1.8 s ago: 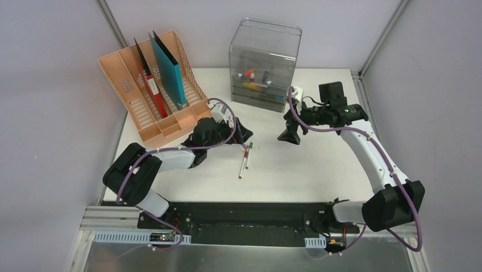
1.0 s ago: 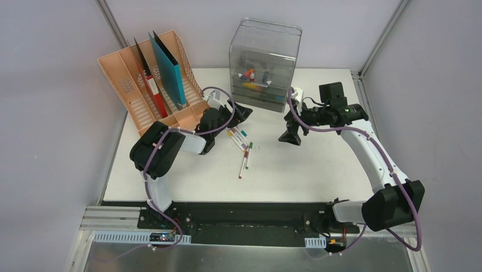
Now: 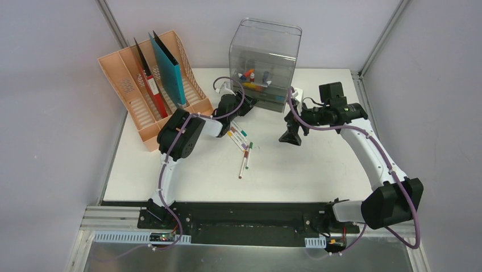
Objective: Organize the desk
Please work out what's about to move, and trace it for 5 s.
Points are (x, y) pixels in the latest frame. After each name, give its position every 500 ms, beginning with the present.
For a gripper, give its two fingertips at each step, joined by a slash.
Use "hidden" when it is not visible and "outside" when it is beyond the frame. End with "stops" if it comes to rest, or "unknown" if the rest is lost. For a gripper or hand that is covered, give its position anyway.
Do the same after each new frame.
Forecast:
smoky transparent drawer: (261, 93) (260, 94) (259, 94) (257, 99) (254, 105) stops
robot's left gripper: (254, 103)/(258, 99) (255, 102)/(258, 98) (255, 99)/(256, 98) (250, 111)/(250, 110) (246, 116)/(252, 114) (227, 120)/(240, 124) (207, 132)/(226, 138) (218, 147)/(234, 152) (227, 156)/(243, 161) (234, 159)/(244, 164) (236, 161)/(244, 165)

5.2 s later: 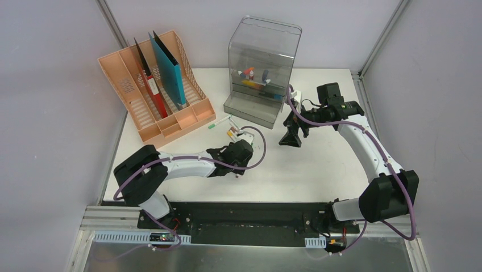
red-capped white marker: (241, 165) (239, 160) (243, 152) (247, 145) (252, 145) (253, 143) (254, 141) (265, 139) (269, 127) (270, 116) hidden
robot's left gripper: (235, 162)/(243, 166) (237, 163)/(238, 163) (235, 157)/(236, 157) (248, 145)/(248, 145) (253, 143)/(254, 143) (253, 143)/(254, 143) (243, 147)/(258, 152) (235, 150)/(250, 160) (229, 156)/(244, 166) stops
robot's right gripper: (279, 142)/(284, 125) (279, 143)/(283, 125) (273, 142)/(275, 127) (258, 135)/(262, 129) (247, 132)/(252, 133) (247, 133)/(247, 133) (248, 134)/(248, 134) (257, 134)/(257, 133) (267, 123)/(268, 122) (258, 108)/(258, 106) (251, 104)/(251, 102)

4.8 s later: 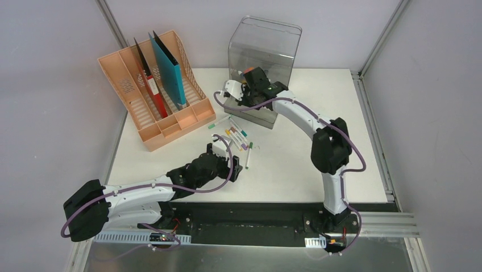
green-capped white marker: (249, 156) (249, 156) (249, 156) (249, 156) (249, 156) (249, 156) (249, 155) (248, 155) (248, 152) (252, 147) (253, 139)
robot's left gripper: (226, 157)/(242, 166) (225, 157)/(241, 165) (229, 150)/(246, 156) (239, 146)/(256, 151) (242, 149)/(254, 152) (245, 157)/(255, 159) (248, 156)/(250, 157) (247, 157)/(249, 158) (248, 153)/(249, 153) (252, 149)/(254, 150) (253, 140)/(254, 141)
robot's right gripper: (251, 103)/(252, 102) (251, 115)/(256, 101) (268, 135)/(274, 116) (281, 137)/(288, 119) (282, 137)/(289, 121) (284, 136)/(291, 120) (283, 136)/(291, 121) (283, 136)/(291, 121) (282, 136)/(288, 121) (273, 135)/(277, 127) (259, 141)/(262, 133)

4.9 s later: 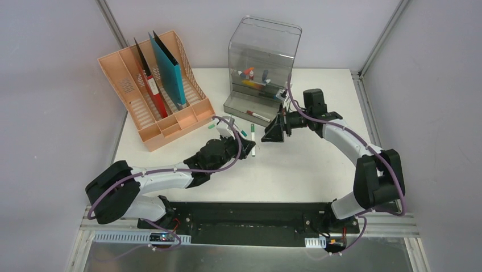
green-capped white marker: (253, 140) (253, 137) (250, 135) (250, 134) (253, 135) (261, 125) (268, 113) hidden hidden hidden (264, 110)
robot's left gripper: (253, 141)/(255, 141) (253, 137)/(255, 137) (251, 136)/(252, 136) (245, 136)/(252, 136) (231, 138)/(248, 142) (221, 144)/(239, 153) (215, 146)/(233, 156) (211, 148)/(231, 157) (210, 148)/(230, 157) (212, 148)/(232, 156) (216, 147)/(234, 153)
robot's right gripper: (261, 139)/(264, 131) (252, 147)/(255, 141) (249, 147)/(250, 146) (249, 146)/(250, 146) (254, 146)/(254, 146) (267, 141)/(267, 140) (275, 113)/(276, 112) (275, 111)/(275, 110) (272, 111)/(274, 106) (266, 122)/(270, 112) (279, 129)/(284, 118)

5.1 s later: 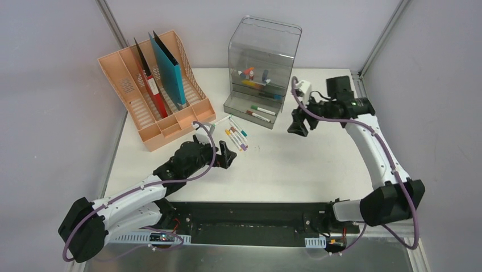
robot's left gripper: (218, 147)/(236, 153) (229, 150)/(243, 153) (240, 146)/(252, 145) (236, 139)/(251, 135) (223, 138)/(238, 132) (225, 139)/(232, 136) (231, 139)/(237, 137) (230, 141)/(236, 139) stops
robot's right gripper: (288, 130)/(295, 117) (305, 128)/(314, 116) (303, 129)/(310, 118) (298, 134)/(305, 122) (296, 136)/(303, 124) (295, 138)/(303, 125) (292, 141)/(299, 128) stops

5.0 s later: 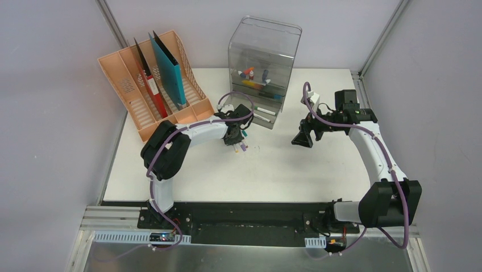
yellow-capped white marker: (233, 141) (229, 143) (244, 139) (260, 134) (268, 131) (271, 131) (271, 131) (269, 133) (269, 134) (272, 135) (273, 135)
robot's left gripper: (233, 143)/(235, 142) (230, 145)/(232, 145) (241, 145)/(243, 145) (260, 136)/(261, 136) (268, 135)/(269, 135) (270, 133)/(271, 134) (271, 134)/(272, 134) (269, 134)/(273, 135) (265, 134)/(276, 140) (248, 130)/(264, 139) (230, 123)/(249, 135)
robot's right gripper: (292, 142)/(299, 129) (290, 142)/(297, 130) (285, 144)/(289, 132) (278, 138)/(283, 130) (274, 126)/(278, 124) (269, 127)/(271, 127) (268, 128)/(269, 128) (268, 130)/(268, 130) (267, 130)/(268, 130) (268, 132)/(269, 131) (273, 132)/(274, 131)

